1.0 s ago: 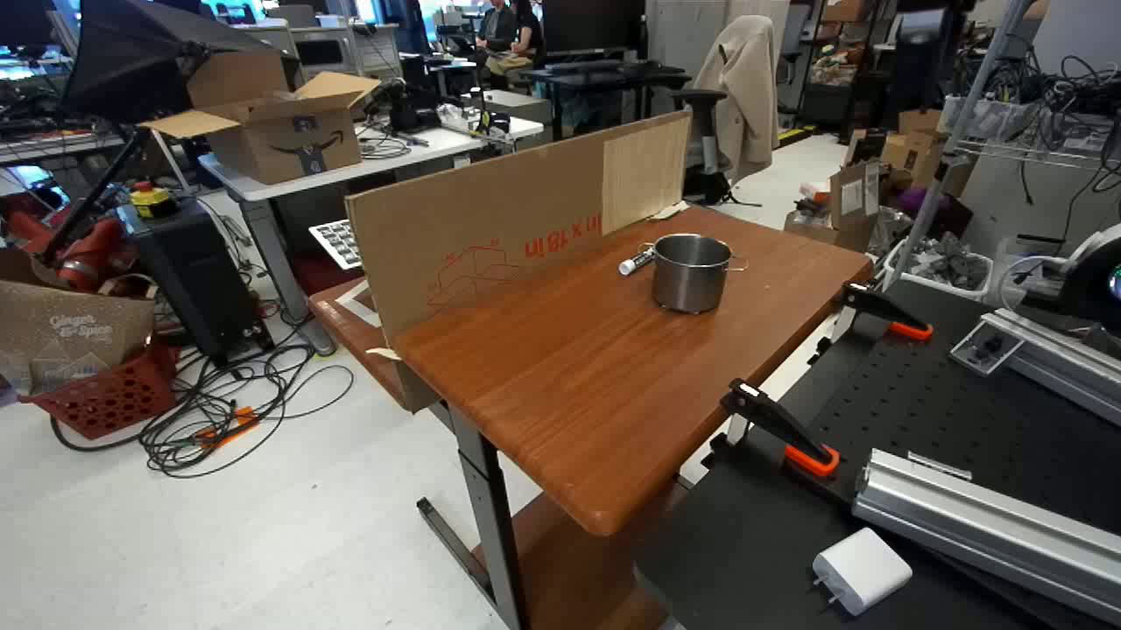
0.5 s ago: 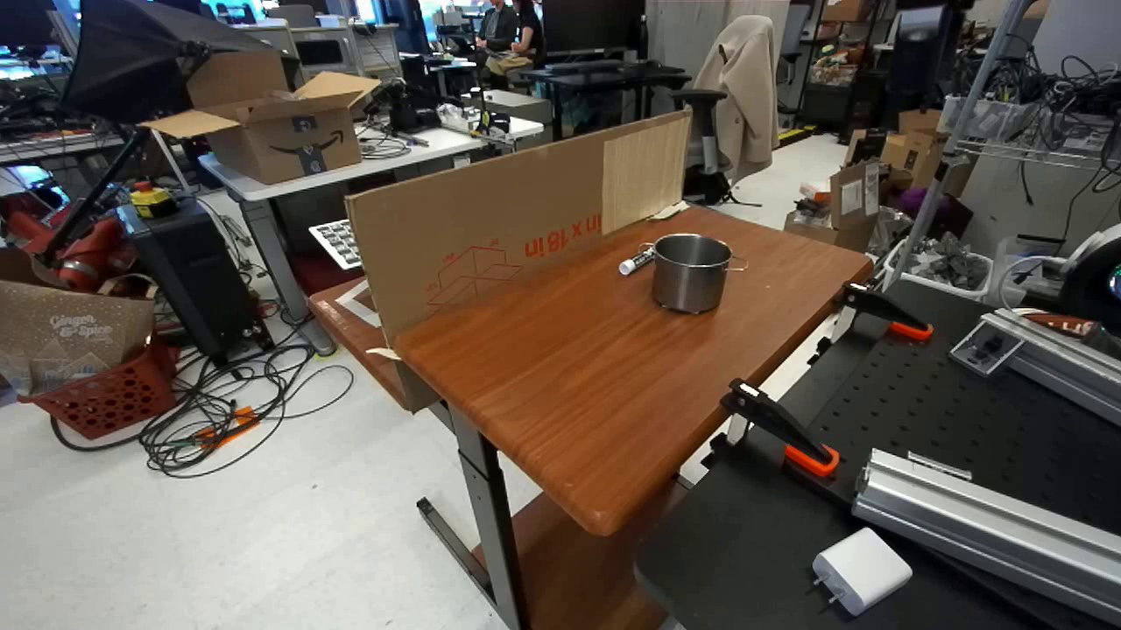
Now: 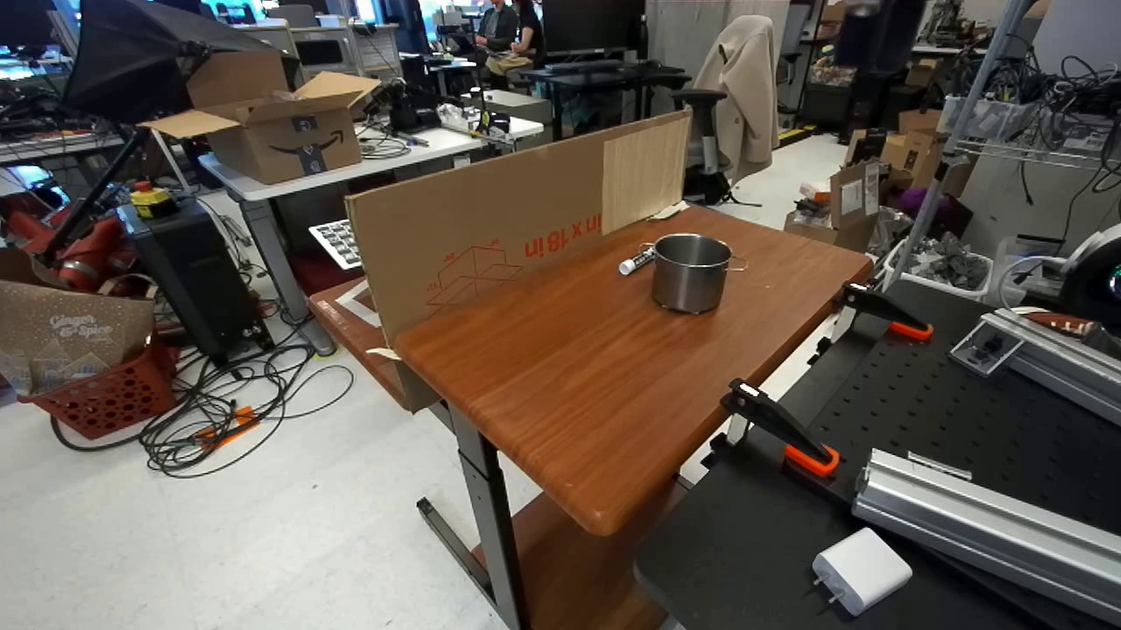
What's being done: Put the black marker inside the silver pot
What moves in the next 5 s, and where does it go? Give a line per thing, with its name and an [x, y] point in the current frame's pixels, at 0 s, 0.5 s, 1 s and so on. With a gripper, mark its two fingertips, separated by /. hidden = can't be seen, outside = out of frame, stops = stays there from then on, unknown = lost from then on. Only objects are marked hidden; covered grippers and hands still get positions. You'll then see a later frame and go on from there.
black and white marker: [646, 256] [646, 256] [646, 256] [646, 256] [646, 256] [646, 256] [646, 256] [646, 256] [646, 256] [645, 253] [637, 229]
gripper: [894, 60]/[863, 61] [754, 39]/[683, 12] [721, 75]/[653, 50] [740, 133]/[677, 112] [728, 176]/[670, 159] [700, 208]/[647, 190] [689, 236]/[638, 218] [691, 245]/[642, 227] [688, 255]/[650, 241] [669, 249]/[658, 244] [655, 230]/[646, 226]

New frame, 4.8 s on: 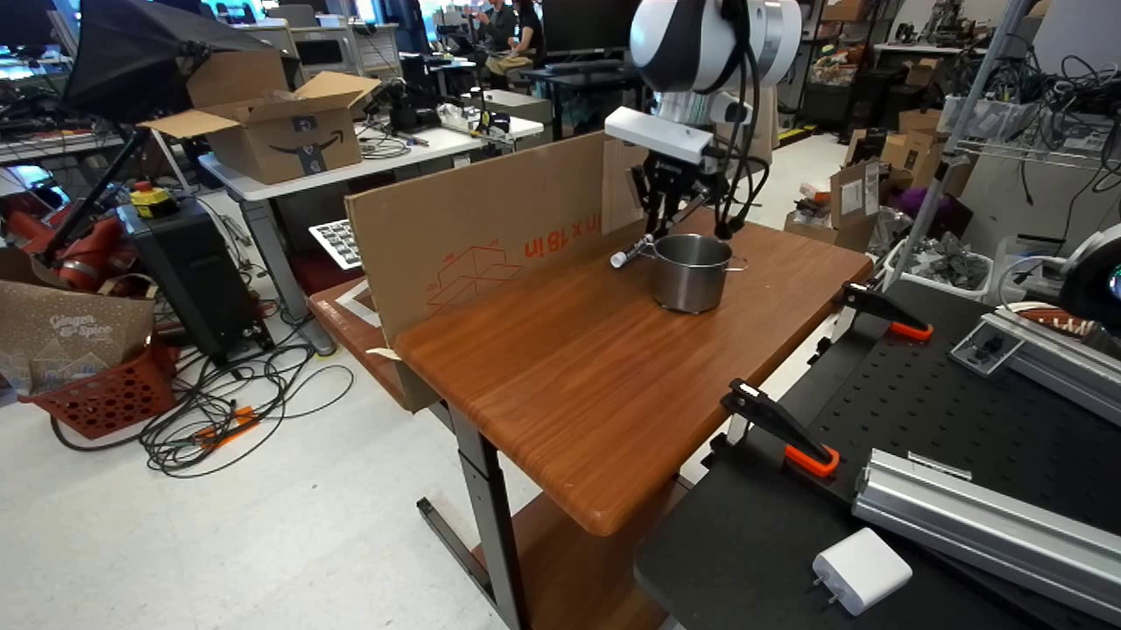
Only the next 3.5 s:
black and white marker: [639, 247] [633, 202] [667, 202] [691, 207] [690, 221] [693, 238] [689, 252] [690, 257]
gripper: [661, 241]/[652, 237] [651, 200]/[641, 196] [689, 168]/[677, 165] [701, 182]/[688, 182] [693, 191]/[680, 191] [692, 206]/[679, 208] [706, 208]/[669, 212] [715, 180]/[649, 184]

